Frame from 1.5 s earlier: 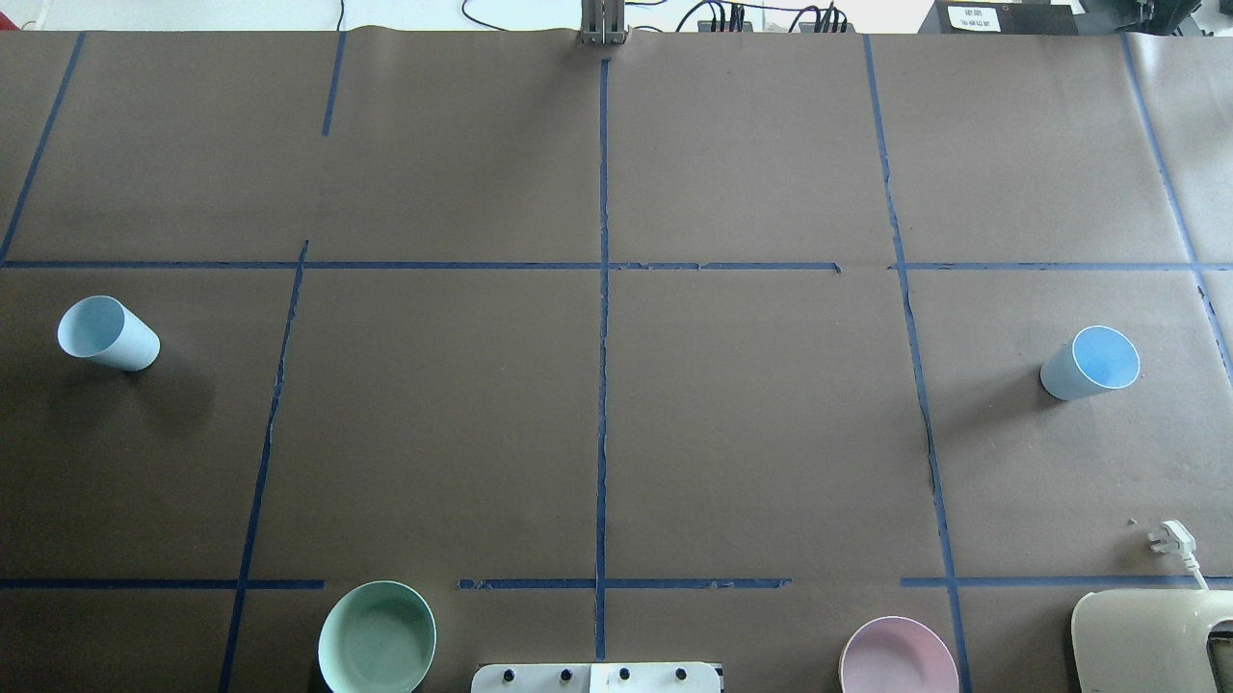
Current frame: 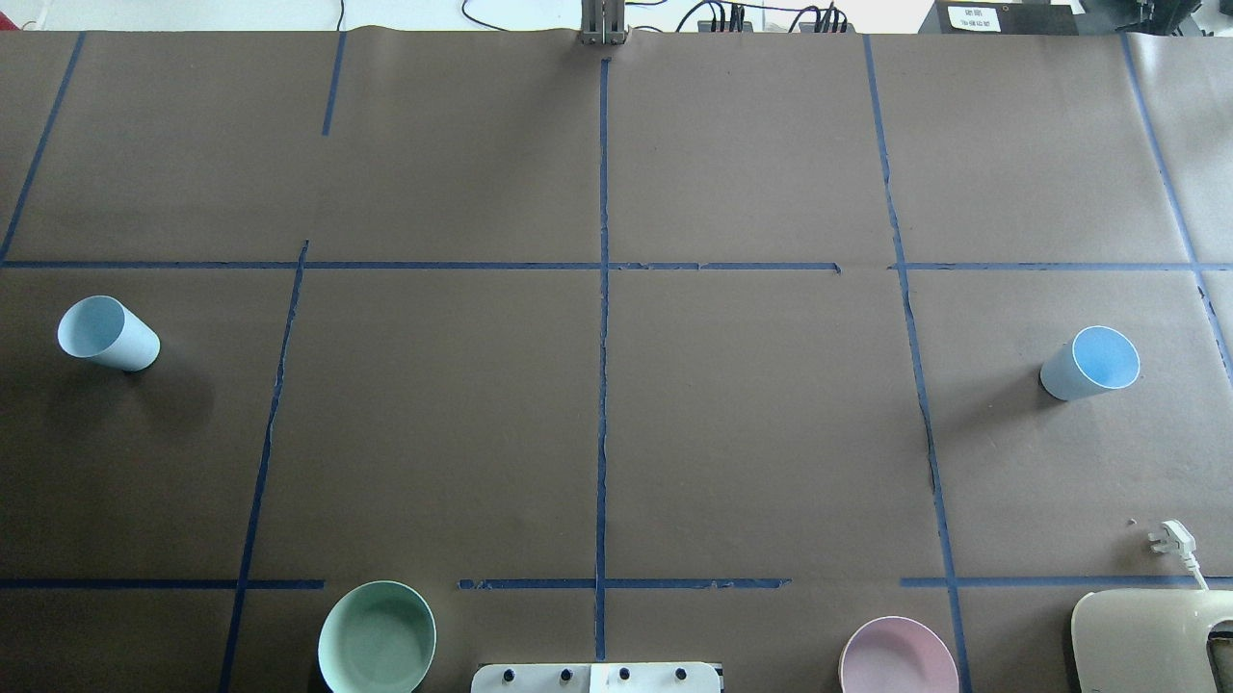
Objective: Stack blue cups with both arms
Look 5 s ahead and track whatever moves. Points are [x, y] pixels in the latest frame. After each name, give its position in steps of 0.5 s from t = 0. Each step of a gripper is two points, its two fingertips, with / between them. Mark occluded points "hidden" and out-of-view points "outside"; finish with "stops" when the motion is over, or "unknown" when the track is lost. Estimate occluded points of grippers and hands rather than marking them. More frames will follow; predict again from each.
pale blue cup: [108, 333] [108, 333] [108, 333] [108, 335] [118, 339] [197, 303] [388, 294] [537, 331] [598, 366] [604, 370] [607, 372]
left gripper: outside outside [84, 330]/[6, 334] [94, 348]/[48, 350] [98, 341]/[89, 343] [176, 305]/[166, 307] [369, 300]/[359, 302] [518, 339]/[509, 343] [587, 373]/[560, 379] [603, 376]/[540, 387] outside

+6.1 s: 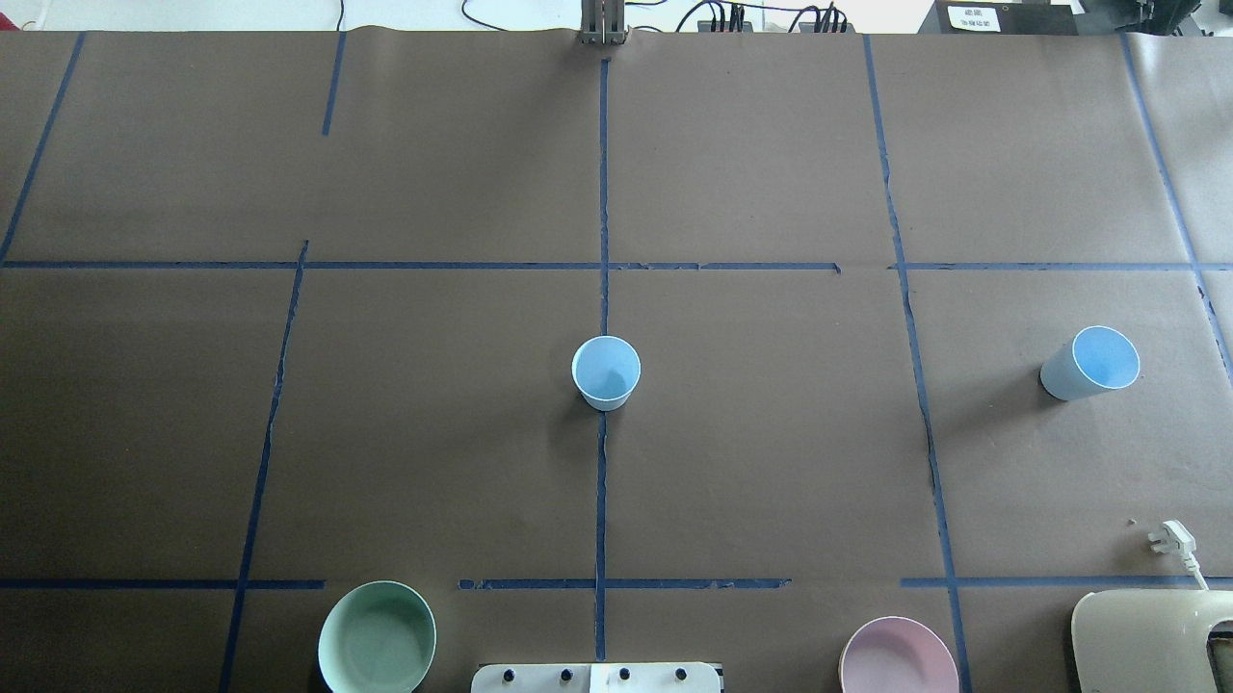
blue cup: [1090, 362] [1090, 362] [1090, 362] [1090, 362] [1090, 362] [1090, 362] [1028, 333] [833, 307] [662, 337] [636, 347] [611, 357]
right gripper: outside outside outside [1124, 346]/[1199, 346] [1106, 354]/[1162, 354] [1106, 367]/[1118, 369] [1048, 335]/[1057, 337] [857, 316]/[866, 318] [686, 352]/[696, 356] [660, 361]/[670, 365] [634, 371]/[644, 374]

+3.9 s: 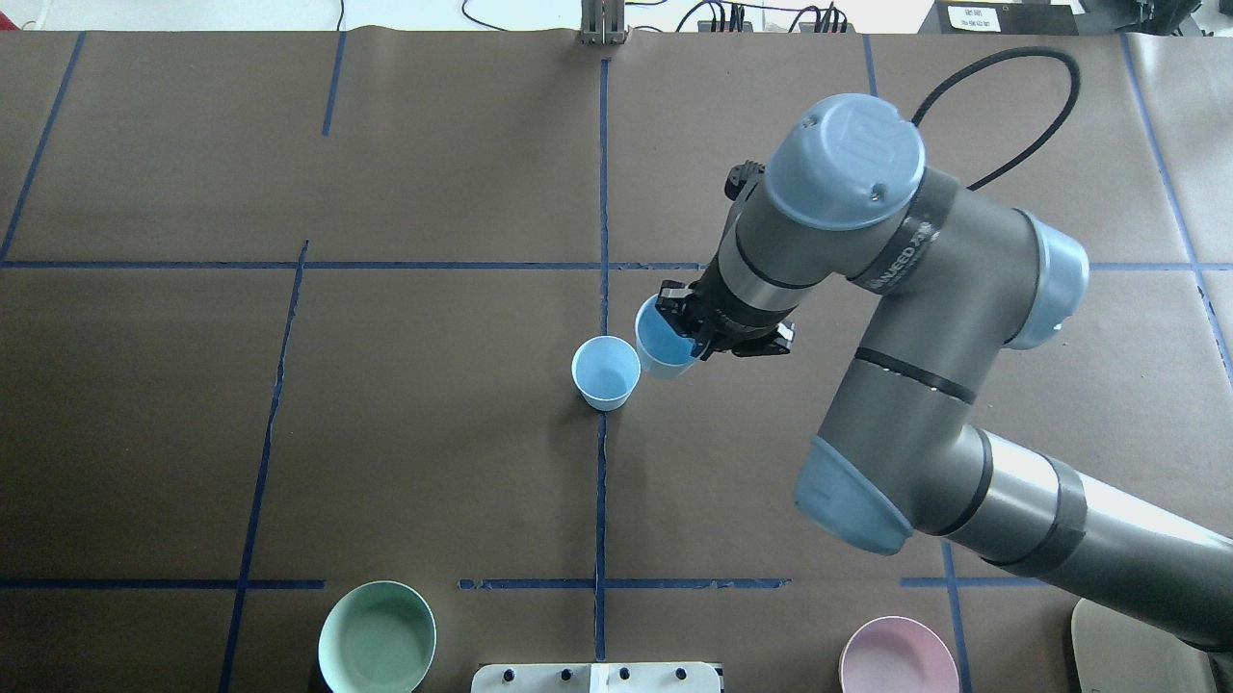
blue cup: [667, 335] [641, 345] [616, 355] [604, 362] stops
right gripper: [692, 350]/[701, 354] [665, 360]/[675, 363] [639, 369]/[649, 373] [622, 366]/[649, 375] [612, 349]/[675, 370] [730, 289]/[816, 307] [984, 233]/[1067, 229] outside outside outside outside

